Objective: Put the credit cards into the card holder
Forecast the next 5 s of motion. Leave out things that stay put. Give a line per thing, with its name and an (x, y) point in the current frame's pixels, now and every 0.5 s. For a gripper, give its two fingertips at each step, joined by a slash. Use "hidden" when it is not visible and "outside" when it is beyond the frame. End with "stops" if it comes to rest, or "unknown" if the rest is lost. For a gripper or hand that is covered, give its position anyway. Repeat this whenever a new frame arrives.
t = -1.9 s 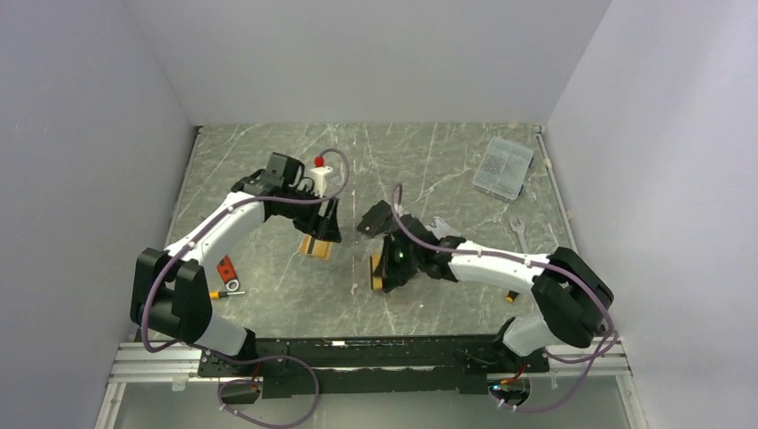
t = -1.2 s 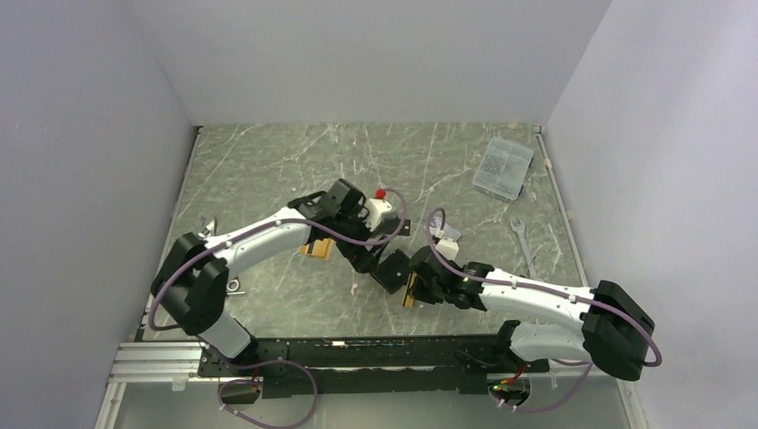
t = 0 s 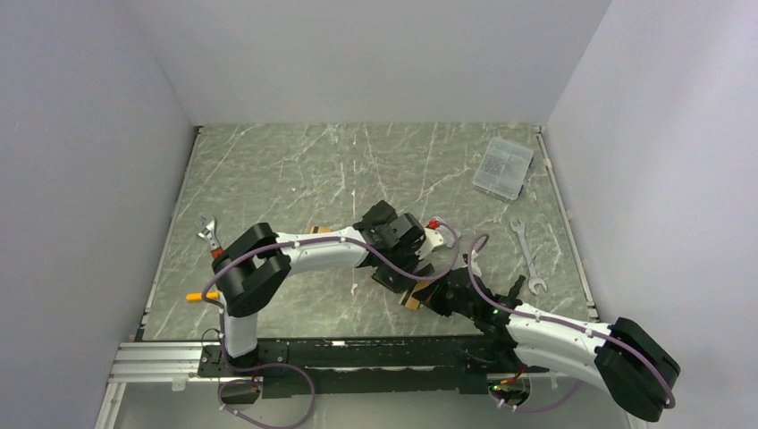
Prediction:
black card holder with blue sleeves: (394, 274) (394, 269) (397, 261) (394, 256) (397, 263) stops
robot's left gripper: (394, 258)/(410, 286) (393, 256)/(406, 283) (382, 239)/(396, 263) (381, 224)/(387, 233) (384, 245)/(384, 245) stops

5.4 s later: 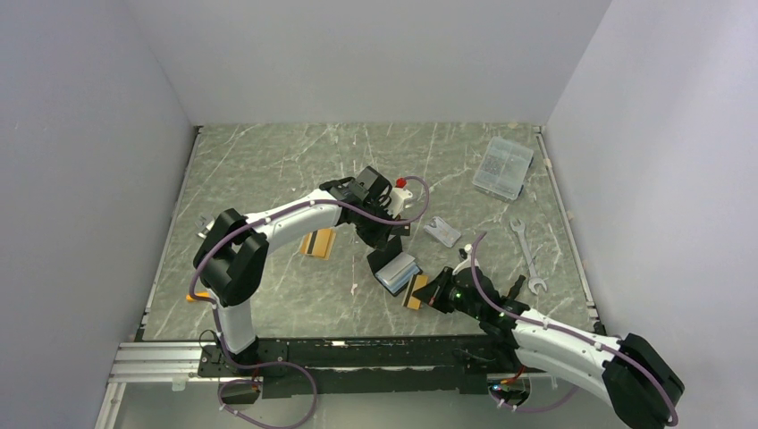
robot's right gripper: (415, 292)/(415, 292) (414, 292)/(414, 292) (410, 290)/(410, 290) (415, 293)/(415, 293) (413, 293)/(413, 294) (417, 295)/(417, 295) (414, 292)/(415, 292) (415, 293)/(415, 293) (414, 290)/(414, 290) (411, 289)/(412, 289) (403, 279)/(403, 279)

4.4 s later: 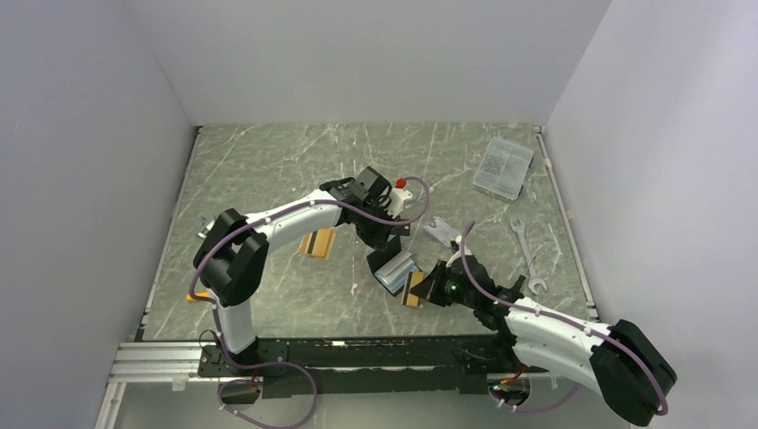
gold credit card with black stripe: (412, 288) (406, 282) (399, 275) (390, 267) (395, 275) (405, 294) (407, 302) (406, 301) (405, 296) (400, 284) (398, 277)
robot's right gripper: (412, 289)/(412, 289) (405, 283)/(406, 283) (396, 276)/(396, 276) (388, 268)/(388, 268) (393, 275)/(393, 275) (407, 300)/(407, 300) (407, 304)/(407, 304) (406, 301)/(406, 301) (405, 298)/(405, 298) (401, 288)/(401, 288) (400, 273)/(400, 273)

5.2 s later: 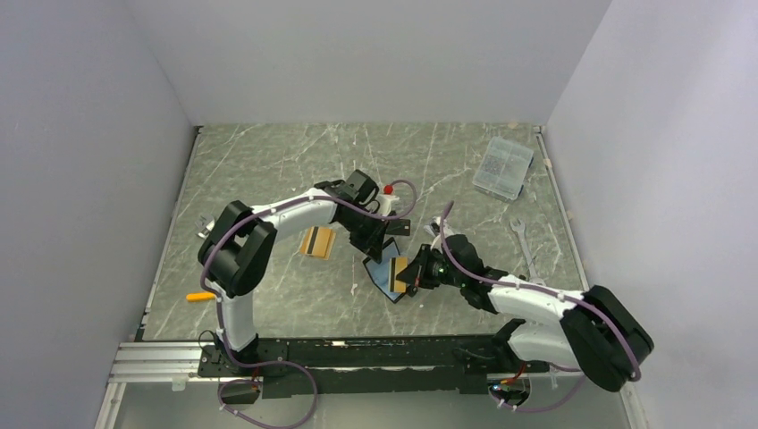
gold credit card with black stripe: (398, 274) (392, 268) (395, 276) (397, 280) (399, 276) (398, 276) (400, 289) stops
robot's right gripper: (398, 276)/(398, 276) (391, 270)/(391, 270) (396, 278)/(396, 278) (396, 281)/(397, 281) (397, 278)/(398, 278) (395, 265)/(395, 265) (399, 289)/(399, 290) stops

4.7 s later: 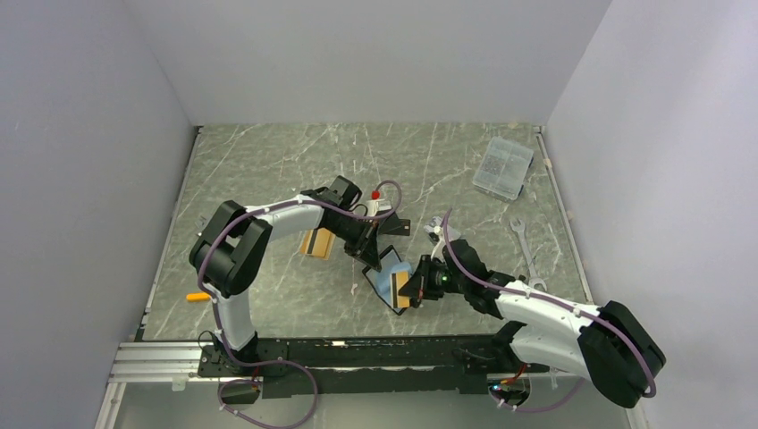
gold credit card with black stripe: (400, 289) (400, 290) (398, 282) (395, 274) (398, 288) (400, 303) (391, 292) (390, 295) (389, 301) (395, 293) (398, 273)
black card holder with blue sleeves: (390, 280) (390, 281) (391, 282) (392, 283) (389, 282) (386, 281) (384, 280) (385, 278) (386, 278) (382, 280) (377, 271)
robot's left gripper: (381, 269)/(381, 269) (380, 270)/(380, 270) (378, 271)/(378, 271) (378, 272)/(378, 272) (376, 271)/(376, 271) (371, 269)/(373, 270) (373, 270)/(379, 272) (376, 272)/(377, 272) (383, 268)/(386, 268) (389, 266)/(389, 266) (370, 253)/(370, 253)
robot's right gripper: (400, 291)/(400, 291) (400, 291)/(400, 291) (398, 291)/(399, 291) (399, 287)/(399, 287) (391, 284)/(391, 284) (399, 305)/(399, 305) (390, 293)/(390, 293) (387, 293)/(387, 293) (388, 302)/(389, 302) (391, 303)/(391, 303) (406, 266)/(406, 266)

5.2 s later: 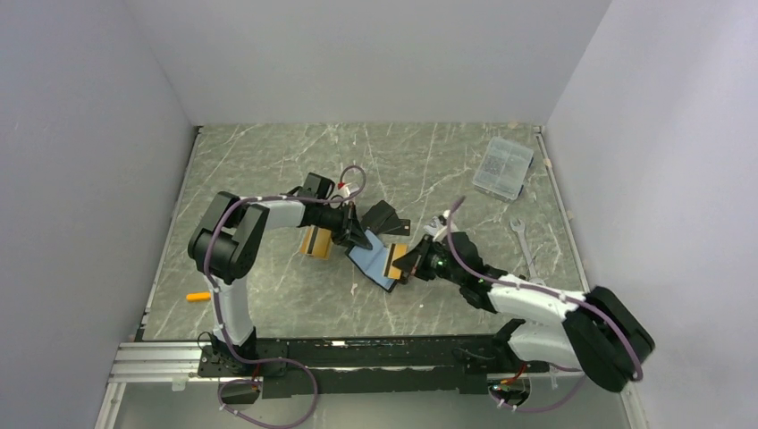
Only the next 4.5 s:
gold credit card with black stripe: (396, 262) (385, 274) (388, 277) (392, 277) (386, 277) (382, 278) (383, 274) (384, 271) (382, 277) (379, 279)
black card holder with blue sleeves: (375, 261) (370, 275) stops
robot's left gripper: (371, 248)/(371, 248) (360, 267)/(374, 259) (352, 257)/(368, 263) (350, 245)/(356, 271) (355, 265)/(353, 293) (352, 270)/(349, 297) stops
robot's right gripper: (394, 263)/(394, 263) (382, 276)/(382, 276) (382, 278)/(383, 278) (389, 279)/(389, 279) (382, 272)/(382, 272) (381, 276)/(381, 276) (382, 275)/(383, 275) (380, 271)/(380, 271) (380, 277)/(381, 277) (378, 280)/(378, 280)

